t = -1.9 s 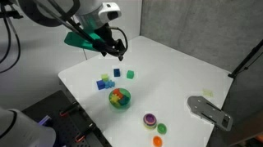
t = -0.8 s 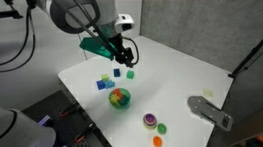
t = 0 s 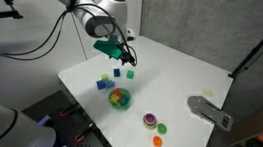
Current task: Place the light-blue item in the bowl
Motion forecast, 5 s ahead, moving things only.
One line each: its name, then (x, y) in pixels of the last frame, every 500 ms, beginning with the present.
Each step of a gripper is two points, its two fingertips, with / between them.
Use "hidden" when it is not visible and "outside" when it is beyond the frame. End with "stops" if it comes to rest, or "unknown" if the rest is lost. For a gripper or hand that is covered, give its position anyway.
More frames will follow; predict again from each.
gripper: (122, 65)/(111, 58) (118, 68)/(108, 62) (116, 70)/(106, 64) (111, 75)/(102, 69) (112, 81)/(104, 75) (114, 85)/(108, 78) (117, 84)/(111, 77) (114, 84)/(110, 77) (113, 85)/(109, 78) (114, 85)/(111, 78) (114, 86)/(111, 79)

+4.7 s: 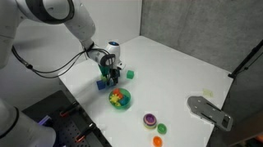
gripper: (114, 85)/(111, 78) (114, 86)/(111, 80) (113, 86)/(111, 81) (114, 84)/(113, 82) (114, 83)/(114, 83) (114, 82)/(114, 81) (116, 83)/(113, 79) (117, 85)/(112, 79) (116, 86)/(112, 81) (115, 85)/(113, 83) (117, 82)/(115, 80)

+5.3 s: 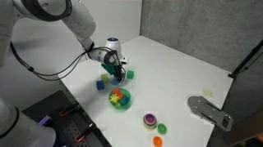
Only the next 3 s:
light-blue toy: (115, 81) (118, 85) (120, 89) (122, 92) stops
gripper: (121, 80)/(118, 78) (131, 81)/(128, 78) (131, 87)/(128, 84) (128, 90)/(125, 88) (129, 89)/(122, 83) (128, 81)/(120, 74) (122, 74)/(112, 65)

